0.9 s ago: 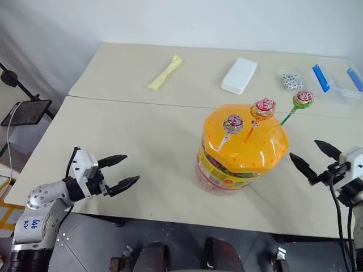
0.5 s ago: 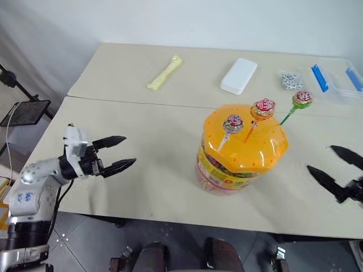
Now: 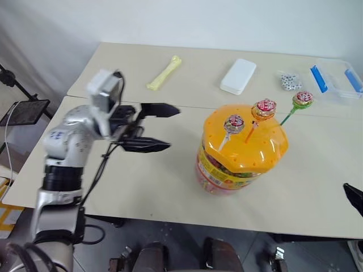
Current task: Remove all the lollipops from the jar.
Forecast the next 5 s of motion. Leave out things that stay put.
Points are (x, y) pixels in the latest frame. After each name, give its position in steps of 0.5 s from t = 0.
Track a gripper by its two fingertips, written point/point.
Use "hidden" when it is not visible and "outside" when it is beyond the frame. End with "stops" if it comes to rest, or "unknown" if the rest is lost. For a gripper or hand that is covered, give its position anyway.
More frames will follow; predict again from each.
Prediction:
purple lollipop with white stick: (231, 129) (234, 131) (239, 131) (232, 118) (215, 90) (157, 89) (102, 143) (96, 152) (103, 148) hidden hidden
orange lollipop: (261, 116) (267, 117) (273, 117) (266, 112) (261, 109) (248, 106) stops
green lollipop: (299, 105) (304, 107) (307, 107) (307, 107) (307, 107) (297, 106) stops
left gripper: (181, 112)/(171, 145) (230, 116)/(220, 151) (240, 129)/(233, 156) (235, 127)/(233, 138) (223, 105)/(223, 108) (164, 101)/(164, 103) (107, 149)/(107, 150) (86, 151)/(96, 160) (167, 101)/(168, 130) (243, 93)/(234, 131) (253, 119)/(247, 135)
right gripper: (362, 156)/(344, 184) (362, 165)/(341, 199) (362, 169)/(355, 204) (362, 161)/(350, 198) (362, 153)/(347, 192) (349, 153)/(330, 197) (309, 159)/(301, 209) (309, 153)/(301, 195) (346, 150)/(340, 185) (362, 157)/(353, 194) (362, 160)/(343, 201)

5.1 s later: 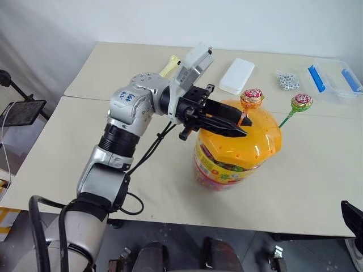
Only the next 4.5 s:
orange lollipop: (250, 105) (217, 20) (120, 127) (119, 156) (136, 159) (134, 160) (133, 160) (130, 161) hidden (130, 161)
green lollipop: (298, 107) (295, 107) (297, 107) (301, 109) (303, 106) (320, 97) (336, 88) (349, 134) (323, 185) (315, 195)
left gripper: (252, 124)/(247, 134) (235, 22)/(235, 25) (126, 134)/(126, 136) (118, 151)/(120, 155) (127, 109)/(132, 128) (151, 109)/(151, 135) (175, 109)/(170, 142) (185, 140)/(175, 177) (178, 147)/(172, 182) (164, 139)/(166, 169)
right gripper: (362, 160)/(341, 201) (355, 149)/(336, 192) (311, 150)/(310, 205) (294, 156)/(293, 205) (321, 125)/(305, 146) (321, 115)/(311, 128) (321, 104)/(317, 111) (343, 147)/(343, 149) (325, 184)/(321, 190) (311, 152)/(296, 177)

